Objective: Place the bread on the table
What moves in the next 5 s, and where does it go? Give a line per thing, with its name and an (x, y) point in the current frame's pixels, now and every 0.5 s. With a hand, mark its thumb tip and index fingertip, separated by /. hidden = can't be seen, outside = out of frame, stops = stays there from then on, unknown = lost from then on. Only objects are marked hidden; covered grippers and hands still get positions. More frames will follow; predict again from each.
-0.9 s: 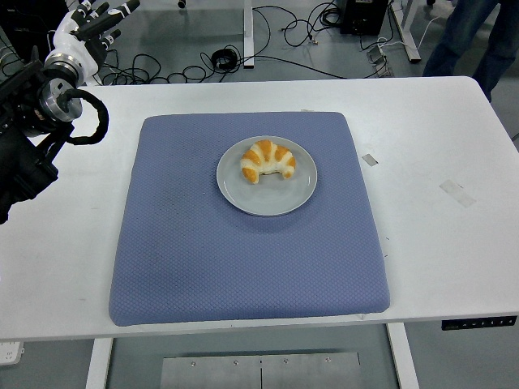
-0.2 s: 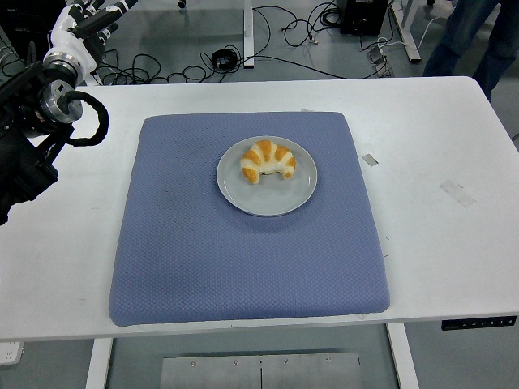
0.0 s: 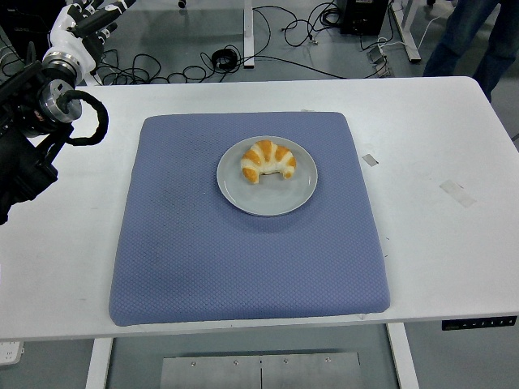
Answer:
black and white robot hand: (134, 0)/(89, 0) (135, 0)/(90, 0) (181, 12)/(142, 0) (205, 22)/(174, 0) (224, 73)/(216, 17) (259, 129)/(276, 69) (266, 165)/(293, 113) (263, 172)/(287, 122) (267, 171)/(287, 123) (268, 167)/(284, 133) (268, 168)/(281, 144)

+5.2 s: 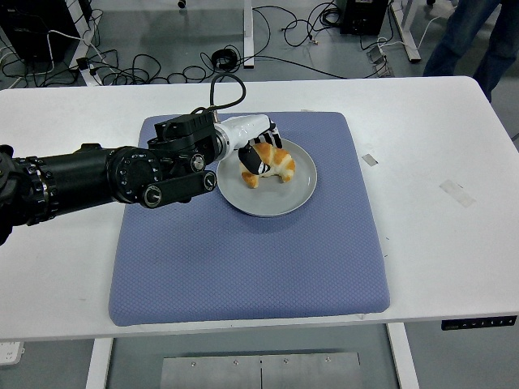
striped croissant bread: (267, 164) (272, 131) (212, 136) (193, 140) (188, 135) (185, 141) (183, 148) (181, 143) stops
black and white robot hand: (268, 169)/(281, 147) (274, 135)/(284, 113) (215, 139)/(222, 119) (196, 142)/(203, 123) (190, 137)/(197, 118) (188, 143)/(195, 124) (186, 151)/(193, 132) (183, 134)/(189, 84) (185, 92)/(175, 32) (188, 54)/(156, 6) (177, 29)/(137, 0)

